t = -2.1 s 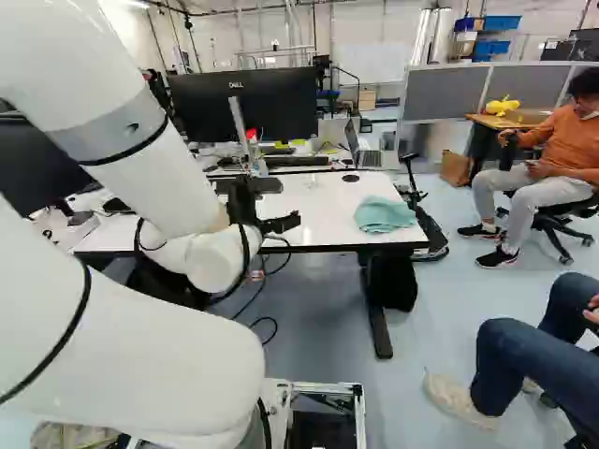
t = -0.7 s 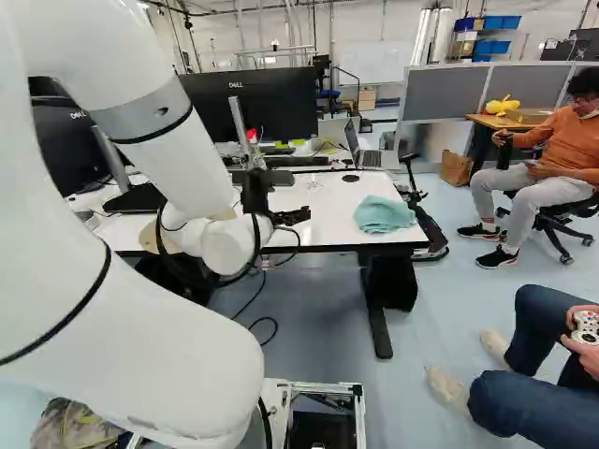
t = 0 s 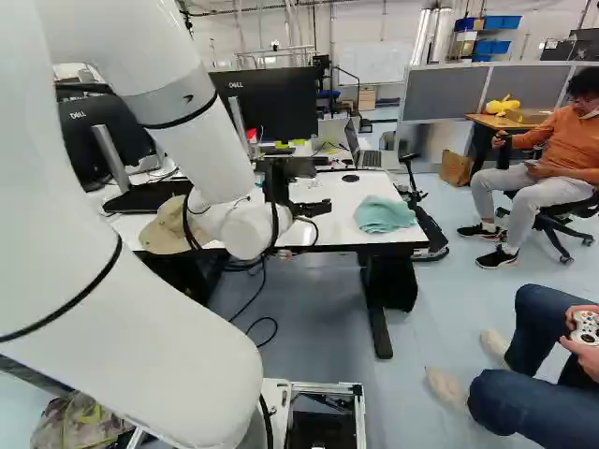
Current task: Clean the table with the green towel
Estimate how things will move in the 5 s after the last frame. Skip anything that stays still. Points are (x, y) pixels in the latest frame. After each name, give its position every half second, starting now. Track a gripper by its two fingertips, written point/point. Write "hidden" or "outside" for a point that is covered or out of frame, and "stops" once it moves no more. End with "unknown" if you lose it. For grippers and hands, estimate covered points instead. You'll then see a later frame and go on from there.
green towel: (385, 214) (385, 214) (385, 214) (385, 214) (385, 214) (385, 214) (385, 214) (383, 214) (382, 213) (379, 204) (376, 189)
robot's right gripper: (290, 199)/(330, 203) (306, 186)/(346, 190) (321, 182)/(361, 187) (337, 185)/(377, 192) (351, 190)/(391, 199) (363, 196)/(402, 206) (365, 202)/(402, 212) (364, 208)/(401, 219) (379, 213)/(387, 216) (380, 206)/(386, 208) (374, 185)/(380, 186)

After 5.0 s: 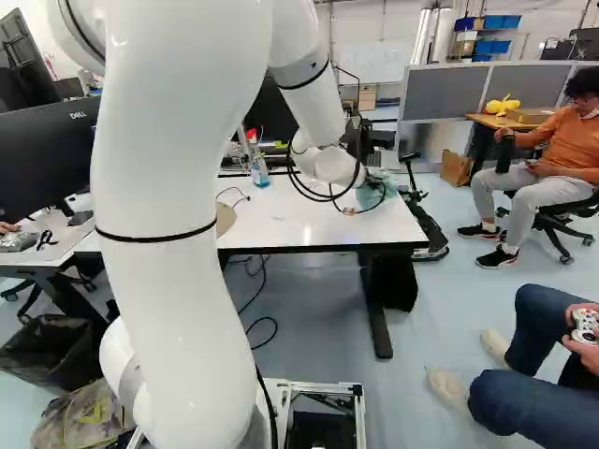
green towel: (376, 189) (367, 173) (360, 167) (352, 164) (344, 161) (335, 158) (330, 165) (327, 171) (327, 175) stops
robot's right gripper: (374, 185)/(380, 186) (366, 168)/(371, 169) (358, 162)/(363, 162) (350, 157)/(356, 158) (341, 154)/(346, 154) (334, 154)/(338, 154) (328, 161)/(332, 161) (327, 170)/(331, 170) (326, 174)/(331, 175) (326, 179)/(330, 179) (326, 179)/(330, 180)

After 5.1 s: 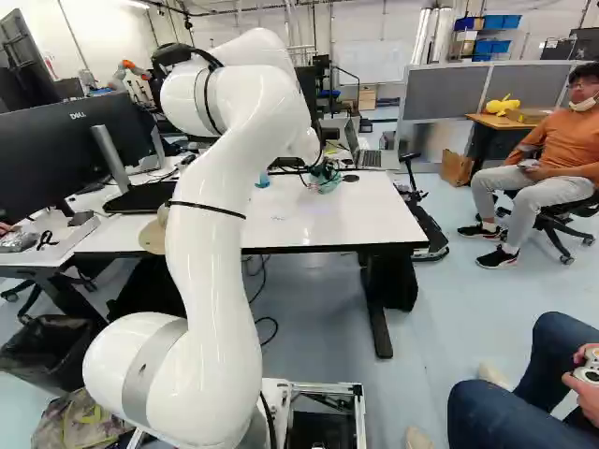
green towel: (326, 179) (324, 178) (317, 176) (309, 178) (306, 182) (313, 185) (320, 184) (316, 180) (308, 177) (301, 180) (301, 184)
robot's right gripper: (326, 179)/(330, 180) (325, 178)/(330, 179) (317, 176)/(322, 176) (308, 177)/(312, 177) (305, 182)/(310, 182) (311, 185)/(316, 185) (320, 183)/(324, 183) (317, 178)/(322, 178) (308, 177)/(313, 177) (300, 179)/(304, 179) (298, 184)/(303, 184)

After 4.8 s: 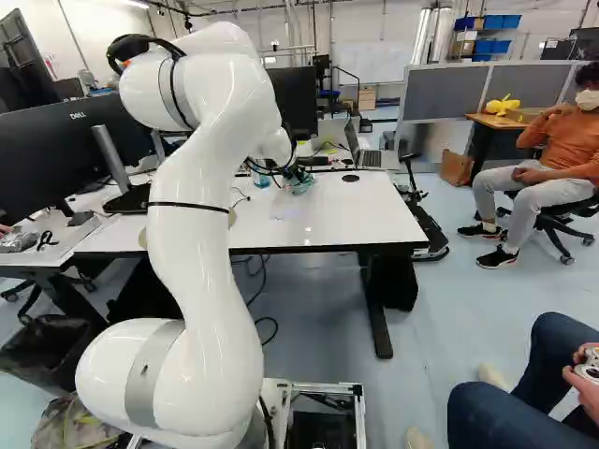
green towel: (299, 182) (303, 186) (314, 185) (317, 184) (314, 183) (306, 185) (302, 186) (304, 182) (310, 175) (314, 172) (315, 173)
robot's right gripper: (298, 182)/(303, 182) (303, 185)/(308, 185) (314, 184)/(319, 184) (316, 182)/(320, 182) (313, 179)/(318, 179) (306, 183)/(311, 183) (300, 185)/(305, 186) (303, 180)/(309, 180) (310, 172)/(315, 172) stops

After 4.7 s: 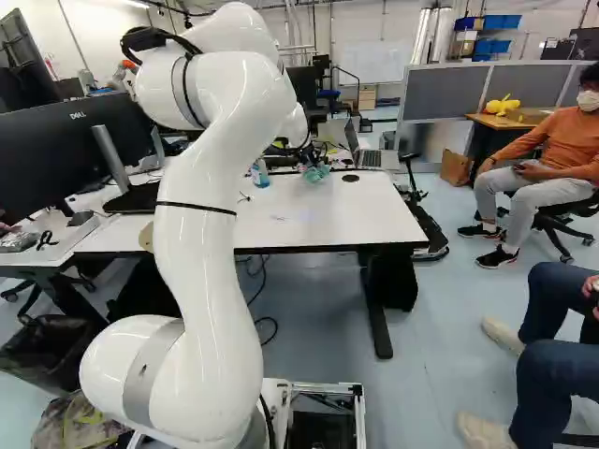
green towel: (315, 171) (315, 174) (314, 177) (314, 180) (314, 181) (314, 181) (314, 179) (308, 176) (302, 178) (303, 182) (312, 183)
robot's right gripper: (313, 169)/(318, 169) (312, 173)/(317, 173) (313, 175)/(318, 176) (313, 178)/(317, 178) (313, 180)/(317, 180) (313, 180)/(317, 180) (314, 179)/(319, 179) (309, 176)/(314, 176) (301, 178)/(305, 178) (301, 183)/(305, 183) (311, 183)/(316, 183)

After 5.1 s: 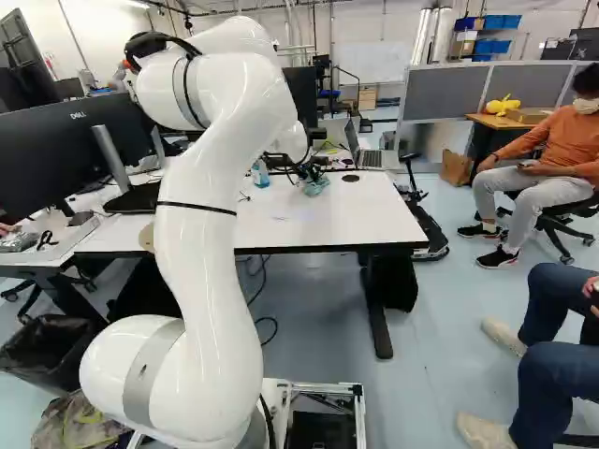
green towel: (314, 183) (322, 181) (315, 177) (308, 177) (304, 181) (302, 183) (300, 181) (298, 179) (296, 180) (297, 181) (299, 185)
robot's right gripper: (313, 183)/(318, 183) (321, 180)/(325, 180) (316, 176)/(321, 177) (307, 176)/(311, 176) (304, 181)/(308, 181) (299, 183)/(304, 183) (299, 179)/(304, 179) (297, 176)/(302, 176) (295, 178)/(300, 178) (296, 179)/(301, 179) (298, 184)/(303, 185)

